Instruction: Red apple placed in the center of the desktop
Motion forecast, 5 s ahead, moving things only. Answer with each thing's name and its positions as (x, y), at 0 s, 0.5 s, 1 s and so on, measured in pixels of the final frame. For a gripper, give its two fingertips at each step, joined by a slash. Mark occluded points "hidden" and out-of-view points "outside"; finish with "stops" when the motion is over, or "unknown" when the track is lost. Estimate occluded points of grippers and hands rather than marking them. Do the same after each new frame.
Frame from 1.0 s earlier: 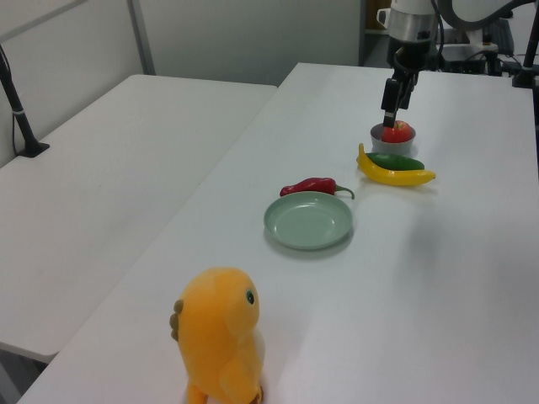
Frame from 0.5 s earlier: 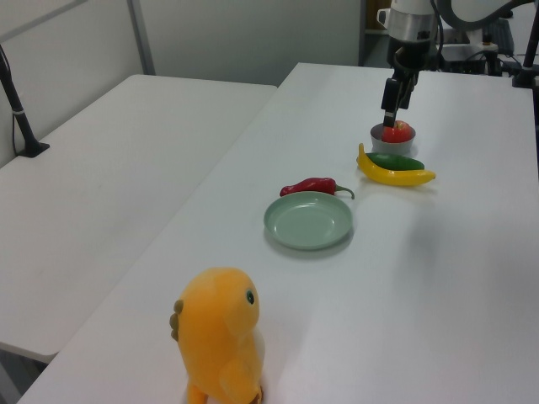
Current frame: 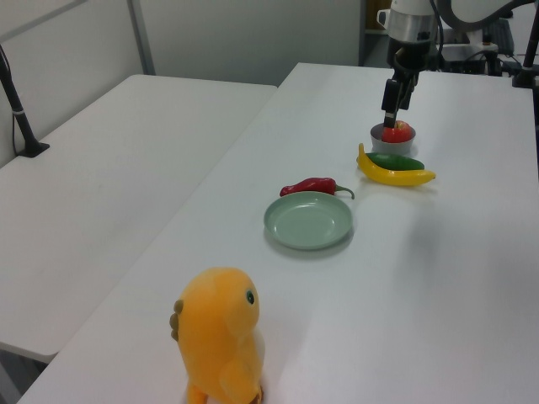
red apple: (397, 135) (397, 135) (397, 135) (397, 135) (397, 135) (397, 135) (395, 135) (395, 136) (394, 133) (390, 115) (384, 115)
gripper: (400, 109)/(387, 126) (400, 115)/(388, 132) (407, 96)/(396, 112) (403, 108)/(390, 123) (399, 117)/(387, 133) (402, 116)/(390, 133) (400, 123)/(389, 140) (399, 127)/(389, 141) (397, 126)/(389, 140) (395, 98)/(385, 110) (390, 98)/(379, 109)

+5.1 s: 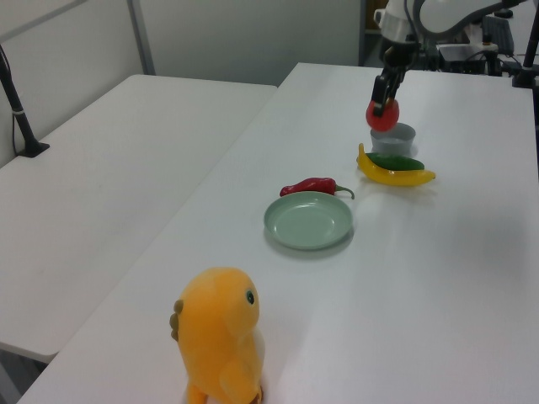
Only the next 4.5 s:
red apple: (382, 114) (381, 145) (383, 170) (377, 184) (373, 190) stops
gripper: (386, 104)/(376, 116) (382, 132)/(373, 145) (386, 158)/(379, 173) (377, 176)/(371, 191) (374, 170)/(366, 190) (371, 164)/(363, 184) (372, 111)/(360, 128) (392, 95)/(377, 112) (395, 95)/(379, 110) (396, 97)/(382, 113)

